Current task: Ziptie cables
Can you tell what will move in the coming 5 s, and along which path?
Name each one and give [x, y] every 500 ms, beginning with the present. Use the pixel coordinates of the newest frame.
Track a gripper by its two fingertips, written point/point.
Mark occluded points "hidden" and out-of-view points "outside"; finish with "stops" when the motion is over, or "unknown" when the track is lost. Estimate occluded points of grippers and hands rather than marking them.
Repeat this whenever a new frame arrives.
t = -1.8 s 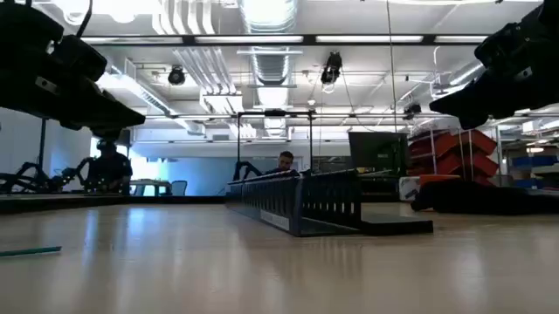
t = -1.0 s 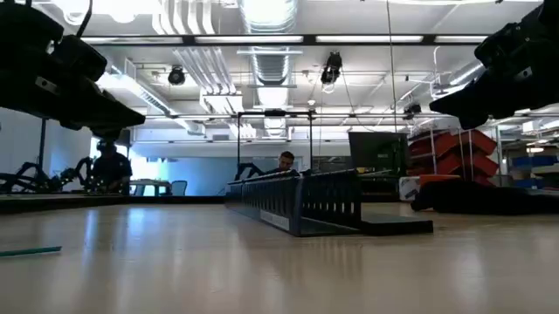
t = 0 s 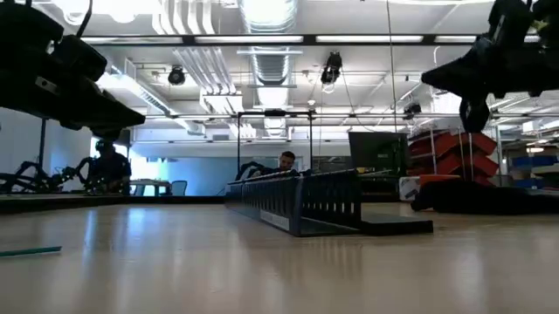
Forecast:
left gripper: [145, 117]/[143, 121] [149, 118]/[146, 123] [153, 108]/[151, 113] [153, 78]/[151, 84] [140, 69]/[138, 75] [134, 83]/[131, 90] [39, 147]/[32, 148] outside outside outside outside
right gripper: [421, 76]/[423, 81] [423, 63]/[425, 69] [423, 67]/[424, 73] [402, 56]/[404, 62] [352, 28]/[354, 39] [324, 46]/[327, 56] [321, 82]/[329, 99] [304, 94]/[314, 111] [286, 106]/[299, 122] [274, 114]/[289, 129] [287, 105]/[300, 121]

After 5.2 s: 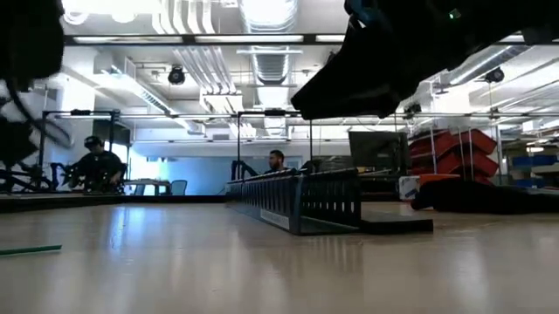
bundle of multicolored cables: [26, 252] [42, 252] [80, 233] [122, 235] [122, 235] [122, 235] [123, 236] [128, 237] [144, 229] [176, 223] [213, 231]
black metal cable tray: [301, 201] [301, 201] [301, 201] [301, 201] [320, 200] [351, 196] [351, 194] [342, 194] stops
left gripper: outside outside [89, 178]/[80, 180] [195, 146]/[190, 149] [189, 135]/[185, 139] [186, 148]/[182, 152] [188, 170]/[184, 176] [176, 187]/[172, 192] [170, 194]/[165, 198] [166, 196]/[162, 200] outside
right gripper: [292, 101]/[304, 118] [286, 94]/[299, 111] [262, 61]/[275, 77] [246, 102]/[257, 115] [270, 174]/[280, 178] [310, 189]/[319, 191] [250, 181]/[263, 184] [230, 209]/[248, 209] [227, 164]/[235, 165] [235, 98]/[242, 101] [275, 108]/[281, 112]

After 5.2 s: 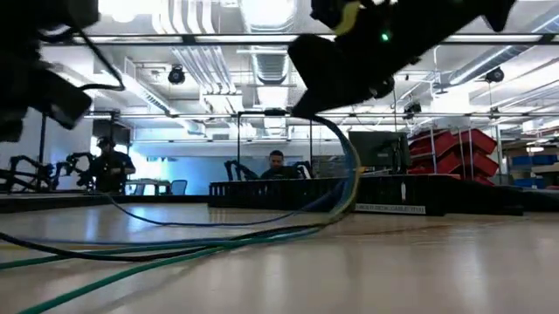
bundle of multicolored cables: [227, 234] [237, 233] [238, 233] [238, 233] [244, 232] [253, 218] [229, 161] [244, 113] [301, 113] [290, 116] [281, 118]
long black zip tie: hidden hidden hidden hidden [90, 222] [157, 222] stops
left gripper: outside outside outside outside [141, 183]/[130, 183] [223, 127]/[218, 130] outside outside outside outside outside
right gripper: [291, 112]/[296, 116] [297, 118]/[302, 123] [296, 117]/[302, 122] [295, 117]/[300, 122] [287, 117]/[293, 122] [274, 117]/[280, 123] outside outside outside outside outside

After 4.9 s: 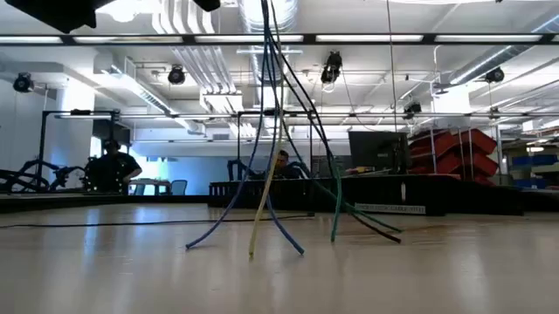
bundle of multicolored cables: [281, 118] [279, 118] [208, 140] [189, 140] [175, 140] [175, 141] stops
right gripper: outside outside outside outside [295, 201]/[312, 208] [293, 203]/[310, 212] [297, 208]/[310, 217] [304, 214]/[311, 219] [307, 190]/[313, 193] [305, 152]/[312, 155] [292, 205]/[300, 210]

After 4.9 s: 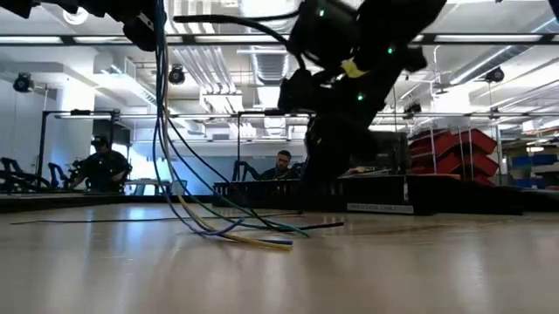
bundle of multicolored cables: [170, 142] [170, 142] [170, 142] [170, 142] [172, 142] [194, 148] [192, 150] [192, 150] [192, 150] [189, 151] [185, 153]
long black zip tie: [157, 219] [157, 219] [167, 193] [181, 175] [211, 200] [266, 164] hidden hidden hidden hidden hidden
right gripper: [292, 203]/[300, 208] [293, 215]/[300, 217] [302, 164]/[308, 170] [309, 122]/[314, 128] [304, 109]/[309, 113] [302, 51]/[307, 57] [298, 45]/[303, 50] [365, 129]/[370, 130] [379, 178]/[387, 178] [384, 200]/[393, 200] [380, 206]/[387, 206]

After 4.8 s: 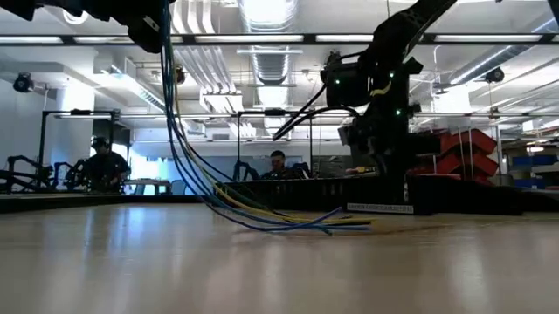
bundle of multicolored cables: [185, 153] [184, 153] [182, 154] [179, 155] [175, 157] stops
long black zip tie: hidden hidden hidden [316, 213] [362, 214] [362, 214] [362, 214] [358, 212] [347, 209] [336, 206] [244, 215]
right gripper: [384, 204]/[392, 204] [373, 210]/[380, 210] [361, 216]/[369, 216] [363, 206]/[374, 206] [387, 183]/[403, 183] [411, 197]/[424, 198] [435, 211]/[446, 212] [444, 217]/[454, 218] [433, 211]/[442, 213] [422, 205]/[430, 208] [348, 196]/[355, 199]

